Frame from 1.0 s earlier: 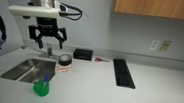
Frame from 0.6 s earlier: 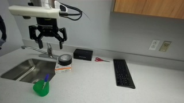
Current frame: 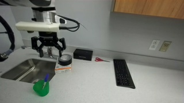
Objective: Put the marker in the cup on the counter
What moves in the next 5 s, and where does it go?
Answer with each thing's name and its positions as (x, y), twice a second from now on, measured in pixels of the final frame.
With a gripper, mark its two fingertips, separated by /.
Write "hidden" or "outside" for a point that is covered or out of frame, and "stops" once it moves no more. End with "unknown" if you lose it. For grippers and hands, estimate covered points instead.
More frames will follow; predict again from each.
marker with blue cap: (45, 82) (45, 82) (45, 82) (45, 82) (45, 82) (44, 82) (48, 80) (56, 76) (62, 76) (66, 81) (72, 86)
black two-finger gripper: (42, 57)/(60, 57) (40, 69)/(58, 68) (41, 70)/(58, 69) (40, 74)/(57, 73) (41, 77)/(53, 76) (42, 78)/(48, 77) (47, 76)/(49, 75) (55, 70)/(57, 71) (61, 69)/(64, 69) (64, 74)/(69, 74) (67, 77)/(73, 78)

